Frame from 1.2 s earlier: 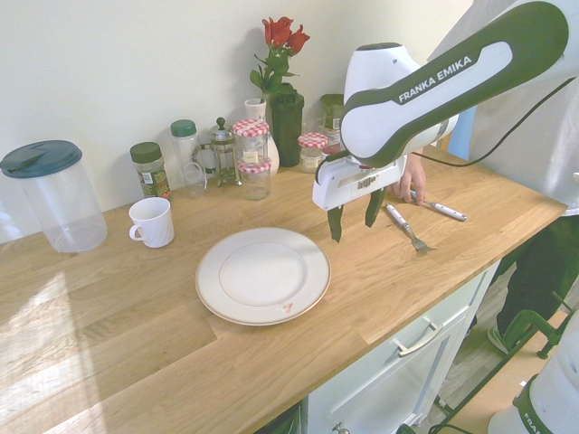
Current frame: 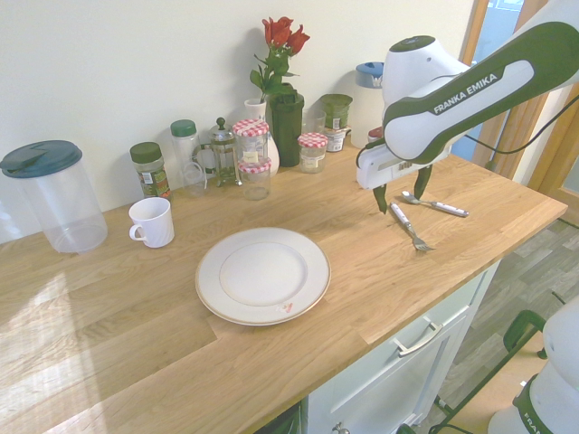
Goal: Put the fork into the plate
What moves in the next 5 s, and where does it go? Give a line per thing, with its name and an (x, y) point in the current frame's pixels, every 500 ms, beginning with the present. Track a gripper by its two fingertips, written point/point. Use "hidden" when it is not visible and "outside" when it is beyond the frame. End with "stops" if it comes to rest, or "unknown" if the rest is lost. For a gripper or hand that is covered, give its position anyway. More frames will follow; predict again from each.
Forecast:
fork with white handle: (408, 228) (408, 228) (408, 228) (408, 228) (409, 227) (407, 227) (404, 220) (368, 208) (311, 196) (269, 223) (267, 257)
robot gripper: (384, 213)/(417, 199) (392, 216)/(428, 209) (396, 220)/(434, 217) (395, 225)/(430, 223) (400, 226)/(422, 226) (403, 227)/(413, 227) (400, 220)/(407, 220) (364, 208)/(371, 207) (307, 196)/(314, 194) (263, 223)/(271, 221) (259, 257)/(267, 253)

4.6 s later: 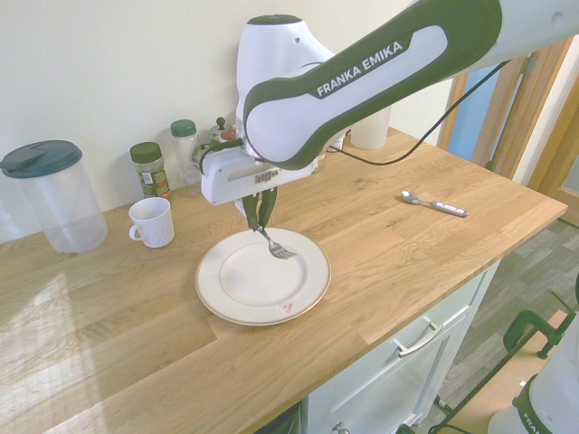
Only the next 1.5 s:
fork with white handle: (261, 230) (268, 264) (272, 271) (275, 275)
robot gripper: (254, 230)/(262, 227) (260, 264)/(268, 260) (264, 270)/(272, 266) (267, 274)/(275, 270)

